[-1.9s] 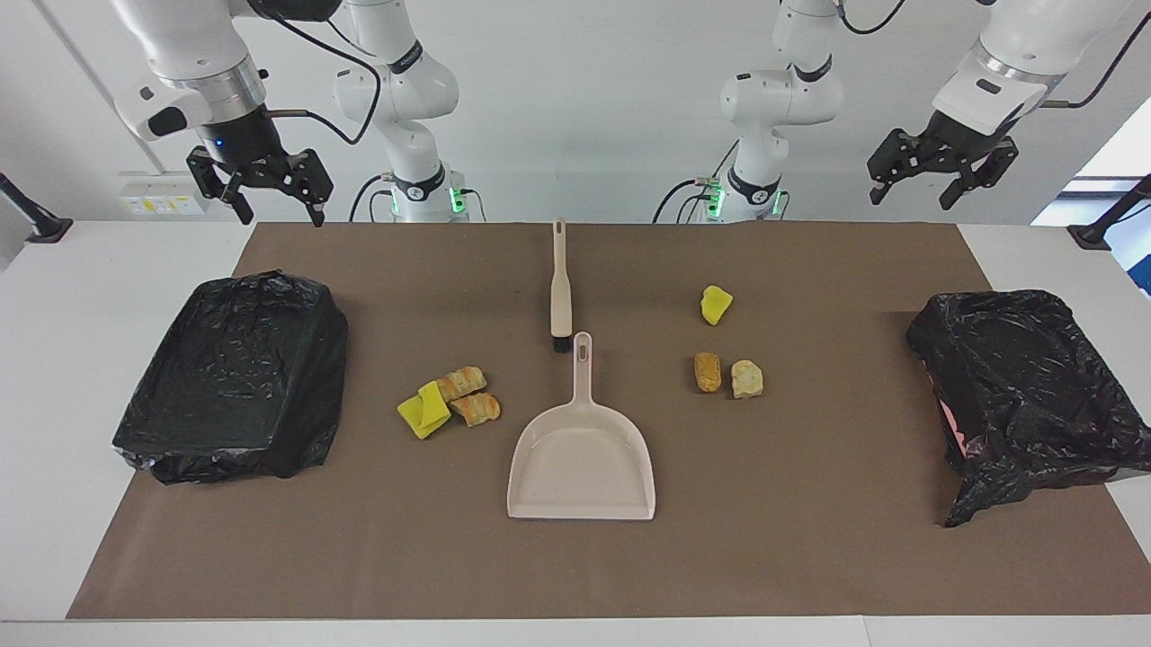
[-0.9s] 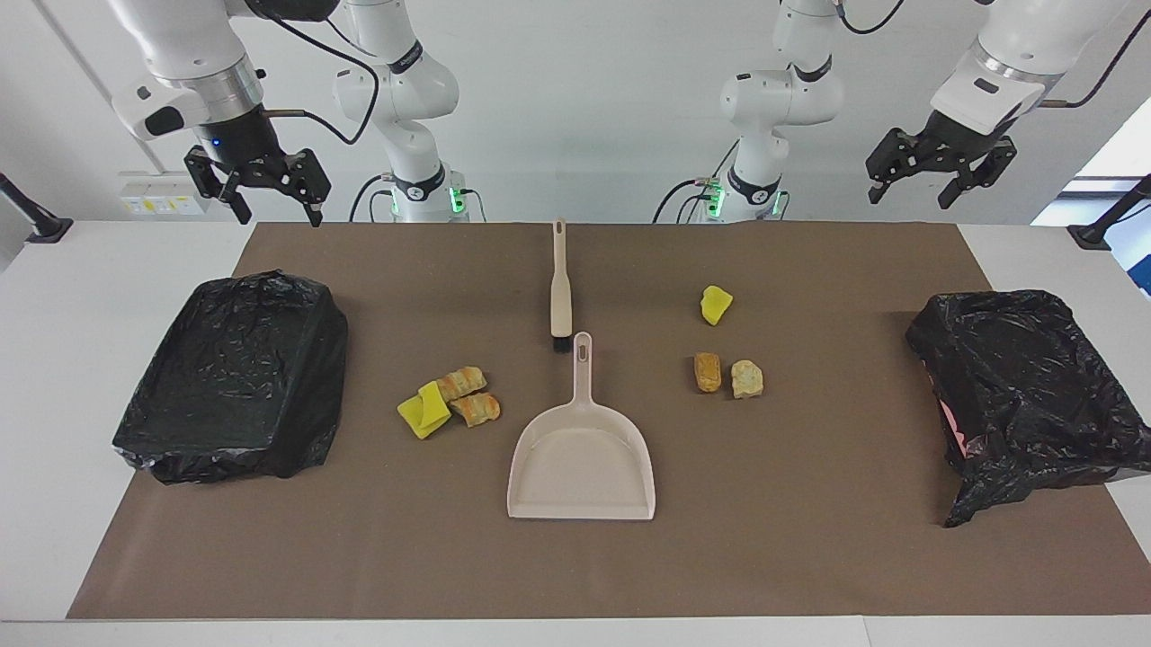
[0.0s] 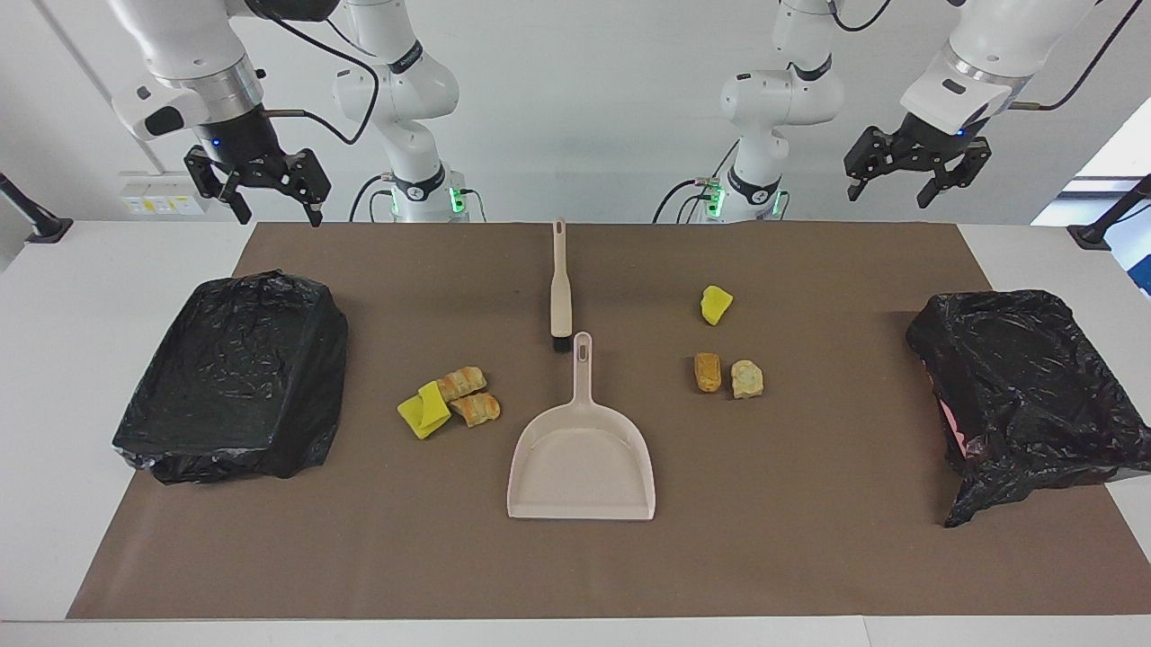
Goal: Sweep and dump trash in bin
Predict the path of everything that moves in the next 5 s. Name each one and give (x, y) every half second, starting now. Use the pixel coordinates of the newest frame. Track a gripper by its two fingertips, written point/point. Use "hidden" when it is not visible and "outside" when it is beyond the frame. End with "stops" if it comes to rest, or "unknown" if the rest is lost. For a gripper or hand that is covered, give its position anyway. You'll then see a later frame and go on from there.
robot's left gripper: (853, 196)/(918, 202) (799, 201)/(862, 207) (725, 215)/(785, 221) (661, 219)/(718, 225) (615, 221)/(669, 227) (583, 224)/(635, 230) (551, 231)/(598, 237) (543, 237)/(588, 243) (541, 242)/(585, 246) (538, 252)/(579, 255) (556, 255)/(572, 256)
robot's right gripper: (249, 220)/(315, 223) (249, 220)/(315, 223) (249, 220)/(315, 223) (249, 220)/(315, 223) (249, 220)/(315, 223) (249, 220)/(315, 223) (252, 221)/(318, 224) (302, 288)/(365, 291) (359, 363)/(417, 366) (417, 371)/(472, 374) (416, 371)/(472, 374)

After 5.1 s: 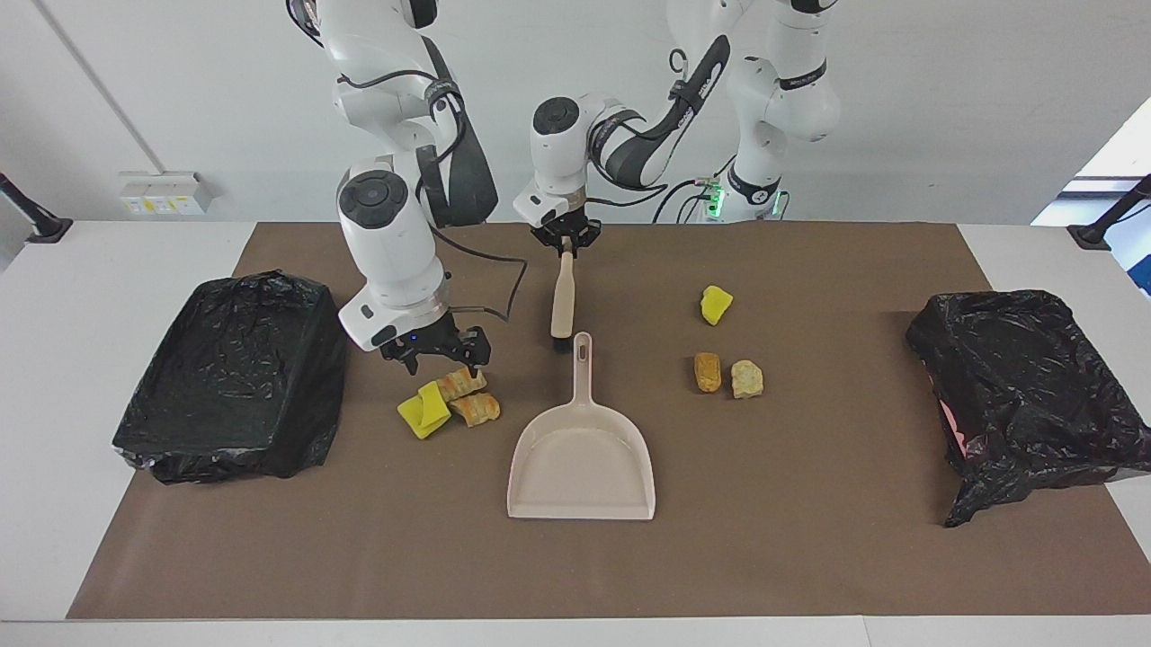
beige hand brush: (563, 295) (610, 284) (708, 313) (768, 320) (772, 293) (749, 271) (720, 262) (703, 271) (708, 299) (739, 307) (767, 328)
beige dustpan: (581, 451) (581, 451) (581, 451) (581, 451) (581, 451) (583, 445) (588, 429) (584, 386) (569, 344) (586, 343) (595, 349)
yellow and green sponge piece: (716, 304) (716, 304) (716, 304) (716, 304) (716, 304) (716, 304) (716, 304) (716, 313) (719, 341) (727, 345) (728, 345)
robot's left gripper: (560, 255)/(572, 256) (601, 240)/(613, 239) (681, 264)/(693, 260) (736, 279)/(748, 274) (730, 255)/(740, 248) (698, 245)/(705, 236) (670, 248)/(673, 238) (657, 269)/(658, 258) (666, 287)/(671, 278) (705, 276)/(715, 270) (747, 289)/(759, 286)
robot's right gripper: (417, 370)/(472, 374) (455, 360)/(510, 364) (523, 357)/(575, 363) (561, 369)/(611, 373) (559, 371)/(606, 376) (572, 376)/(589, 378) (562, 374)/(579, 369) (511, 330)/(523, 317) (493, 328)/(499, 313) (512, 327)/(518, 313) (522, 330)/(527, 317)

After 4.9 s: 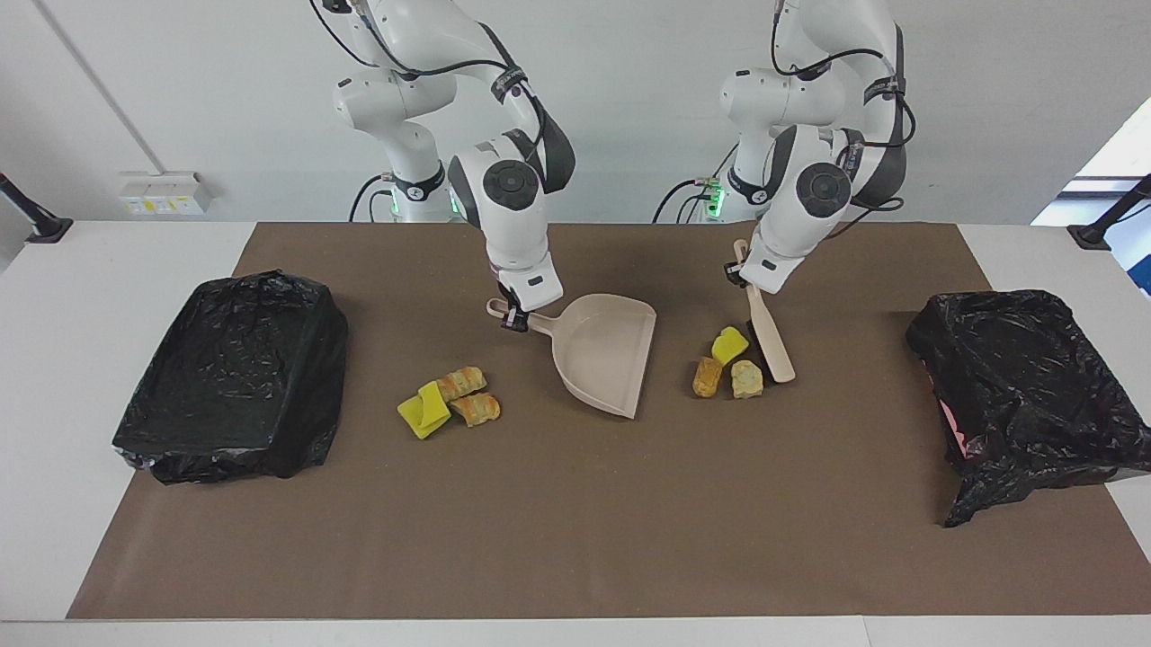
beige hand brush: (766, 325) (774, 345) (700, 333) (630, 308) (665, 293) (656, 267) (627, 241) (612, 235) (605, 237) (604, 240) (597, 241)
beige dustpan: (595, 349) (590, 349) (590, 349) (590, 349) (590, 349) (563, 358) (471, 368) (319, 353) (219, 334) (174, 325) (159, 328)
yellow and green sponge piece: (728, 345) (728, 345) (668, 334) (604, 319) (617, 325) (594, 334) (513, 341) (372, 329) (273, 309) (224, 299) (203, 302)
brown bread roll: (707, 377) (707, 377) (660, 376) (601, 384) (595, 385) (562, 397) (457, 410) (294, 397) (195, 375) (170, 365) (180, 367)
pale bread chunk: (746, 379) (746, 379) (680, 370) (614, 355) (610, 356) (582, 367) (493, 377) (345, 365) (249, 344) (213, 334) (204, 335)
robot's left gripper: (742, 285)/(754, 283) (758, 302)/(770, 301) (692, 285)/(704, 287) (620, 261)/(632, 263) (652, 245)/(665, 246) (647, 220)/(660, 220) (608, 199)/(620, 198) (597, 199)/(607, 198) (592, 204)/(603, 204) stops
robot's right gripper: (522, 330)/(527, 316) (521, 332)/(525, 318) (521, 332)/(525, 318) (520, 332)/(525, 319) (519, 332)/(524, 319) (506, 336)/(513, 323) (394, 332)/(405, 317) (235, 315)/(251, 301) (126, 285)/(142, 271) (68, 290)/(82, 275) (43, 308)/(51, 292)

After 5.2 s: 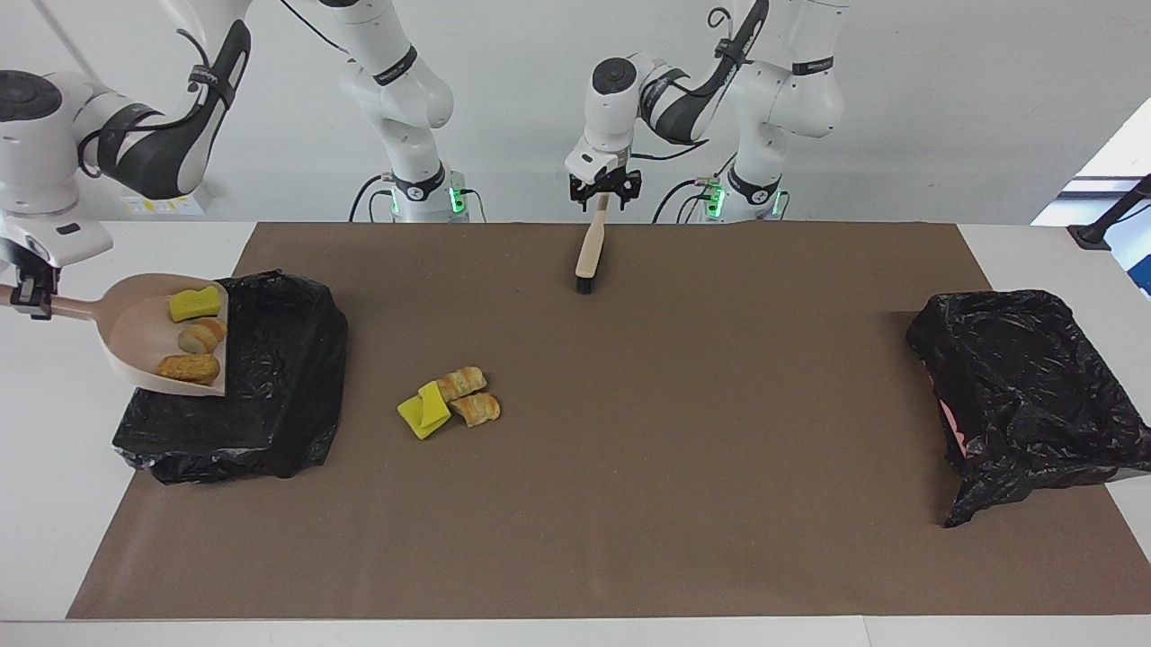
beige dustpan: (153, 331) (161, 335) (161, 327) (166, 318) (156, 315) (144, 312) (170, 312) (271, 341) (395, 382) (510, 419) (590, 436)
yellow and green sponge piece: (194, 304) (204, 308) (227, 307) (248, 304) (250, 304) (250, 304) hidden (250, 304) stops
brown bread roll: (187, 368) (205, 371) (208, 364) (206, 359) (232, 375) (250, 397) stops
pale bread chunk: (201, 336) (215, 337) (246, 348) (259, 352) (259, 352) (259, 352) (259, 352) hidden hidden (259, 352) (259, 352)
robot's left gripper: (584, 210)/(618, 209) (614, 238)/(660, 238) (687, 246)/(740, 244) (749, 230)/(807, 232) (834, 210)/(896, 211) (871, 209)/(937, 212) (874, 212)/(941, 217) (879, 205)/(946, 210) (879, 204)/(946, 210) (882, 205)/(949, 209) (891, 206)/(956, 210)
robot's right gripper: (40, 316)/(46, 299) (48, 330)/(49, 314) (42, 331)/(41, 313) (51, 297)/(56, 280) (45, 286)/(53, 268) (25, 278)/(32, 260) (44, 259)/(58, 243) (185, 265)/(207, 254) (366, 285)/(387, 280) (499, 335)/(518, 334) (591, 356)/(609, 357)

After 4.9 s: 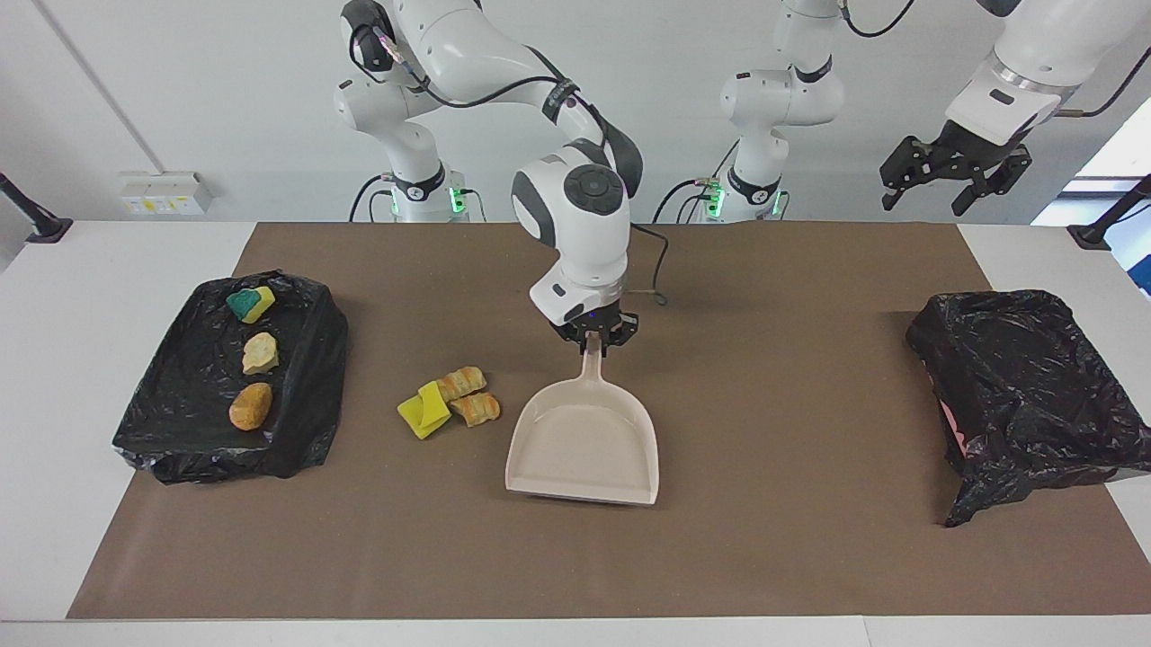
beige dustpan: (584, 435) (611, 441) stops
robot's left gripper: (891, 206)/(955, 210) (890, 205)/(954, 210) (887, 205)/(952, 210) (888, 205)/(953, 210) (889, 209)/(954, 214) (853, 223)/(920, 231) (757, 279)/(820, 288) (695, 315)/(754, 323) (627, 342)/(681, 348) (603, 353)/(654, 358) (598, 373)/(647, 374)
robot's right gripper: (583, 352)/(601, 354) (616, 364)/(634, 365) (609, 368)/(626, 369) (591, 361)/(633, 363) (564, 262)/(617, 264) (563, 213)/(609, 215) (576, 209)/(617, 213) (582, 199)/(621, 205) (582, 201)/(620, 206) (597, 203)/(610, 206) (601, 200)/(612, 202)

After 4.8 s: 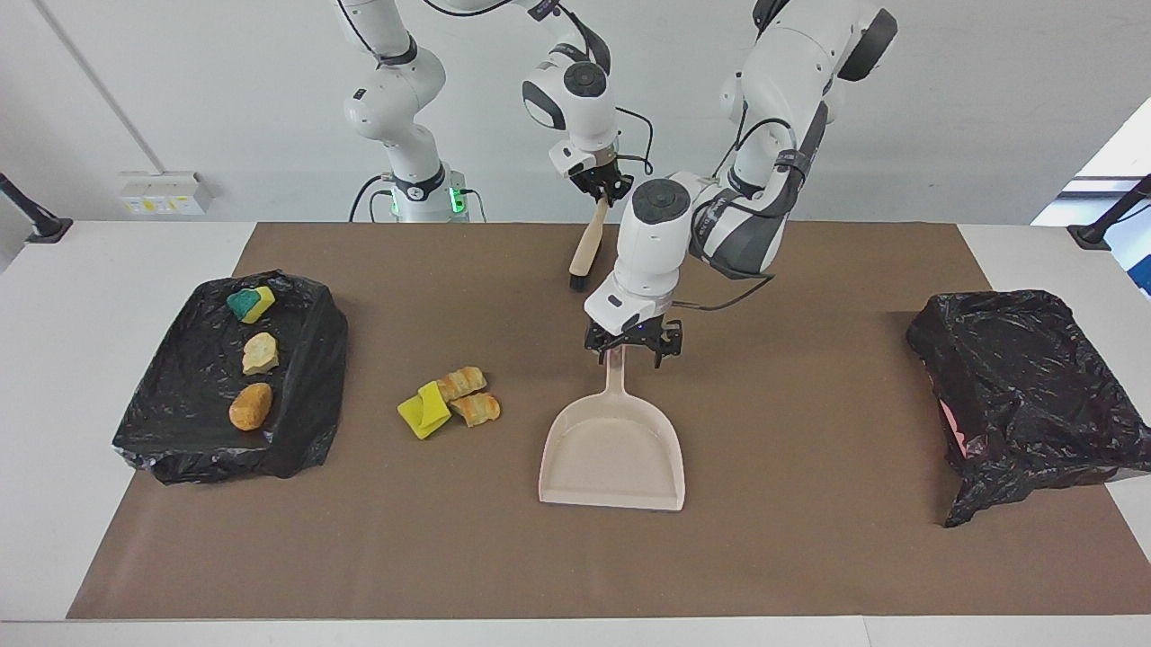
beige hand brush: (590, 239) (577, 236) (526, 227) (446, 251) (372, 291) (372, 360) (396, 379) (427, 382) (492, 370) (546, 354) (572, 349)
beige dustpan: (613, 442) (613, 442) (613, 442) (612, 444) (622, 419) (625, 406) (624, 393) (621, 381) (619, 370) stops
yellow sponge scrap: (424, 410) (424, 410) (424, 410) (424, 410) (424, 410) (424, 410) (439, 408) (457, 407) (520, 393) (577, 384) (606, 381)
striped croissant piece: (462, 381) (462, 381) (462, 381) (462, 381) (462, 381) (462, 381) (468, 379) (475, 376) (517, 355) (571, 341) (595, 336)
striped croissant piece: (477, 408) (477, 408) (477, 408) (477, 408) (477, 408) (477, 408) (484, 407) (494, 405) (553, 391) (605, 375) (628, 368)
robot's left gripper: (604, 362)/(654, 365) (594, 376)/(643, 378) (605, 382)/(632, 383) (610, 382)/(627, 383) (640, 356)/(656, 360) (665, 352)/(678, 362) (679, 353)/(687, 366) (677, 352)/(681, 366) (673, 347)/(677, 361) stops
robot's right gripper: (601, 203)/(611, 205) (590, 193)/(602, 195) (533, 176)/(546, 177) (454, 190)/(467, 191) (375, 232)/(390, 232) (366, 306)/(381, 305) (359, 328)/(374, 327) (410, 331)/(423, 329) (482, 316)/(495, 314) (546, 299)/(558, 298) (572, 291)/(584, 289)

